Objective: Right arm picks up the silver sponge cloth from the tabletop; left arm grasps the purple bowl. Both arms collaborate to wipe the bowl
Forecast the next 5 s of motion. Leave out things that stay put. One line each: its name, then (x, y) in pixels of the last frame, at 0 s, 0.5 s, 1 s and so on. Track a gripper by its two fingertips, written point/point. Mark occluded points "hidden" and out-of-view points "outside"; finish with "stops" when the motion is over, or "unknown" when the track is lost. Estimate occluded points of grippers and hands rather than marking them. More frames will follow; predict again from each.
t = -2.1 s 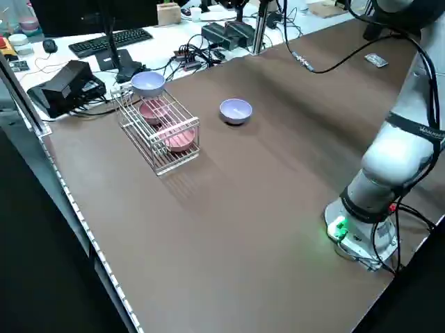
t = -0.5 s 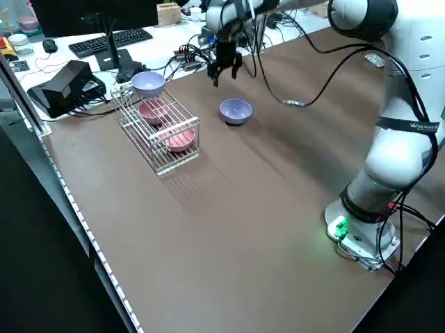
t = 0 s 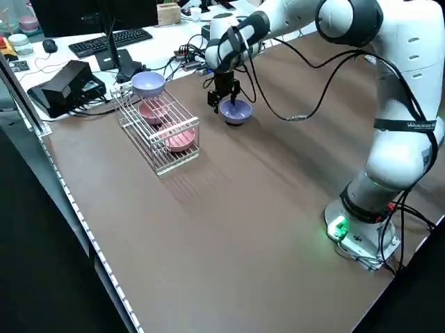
purple bowl: (236, 111) (236, 111) (236, 111) (268, 95) (299, 79) (321, 70) (321, 73) (321, 76) stops
silver sponge cloth: (376, 60) (376, 60) (376, 60) (376, 60) (376, 60) (376, 60) hidden hidden hidden hidden (323, 76)
left gripper: (216, 113)/(234, 104) (220, 114)/(230, 109) (223, 116)/(226, 114) (256, 100)/(258, 98) (288, 84)/(290, 83) (310, 75)/(312, 73) (311, 78)/(313, 76) (312, 81)/(315, 79) stops
right gripper: outside outside outside outside outside (372, 58)/(377, 62) (362, 59)/(367, 62) (353, 59)/(356, 61) (343, 63)/(346, 65) (332, 69)/(335, 71) (322, 75)/(325, 77)

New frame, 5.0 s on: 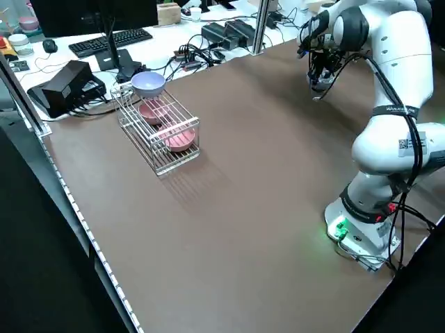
purple bowl: (321, 78) (321, 78) (321, 78) (321, 78) (322, 78) (322, 78) (319, 77) (315, 76) (287, 81) (261, 92) (244, 111)
silver sponge cloth: (323, 76) (322, 76) (321, 76) (322, 76) (324, 74) (326, 73) hidden hidden hidden hidden (371, 58)
left gripper: (313, 84)/(315, 82) (313, 84)/(315, 82) (313, 84)/(315, 82) (313, 84)/(315, 82) (314, 84)/(316, 82) (315, 84)/(318, 82) (312, 83)/(314, 81) (308, 81)/(310, 79) (277, 84)/(279, 82) (248, 94)/(251, 92) (231, 114)/(235, 112)
right gripper: (322, 75)/(325, 77) (321, 74)/(323, 77) (320, 74)/(323, 76) (321, 74)/(324, 76) (323, 72)/(326, 74) (326, 70)/(328, 73) (340, 63)/(343, 65) (358, 55)/(360, 57) (366, 55)/(369, 57) (370, 55)/(375, 58) (370, 52)/(378, 58)

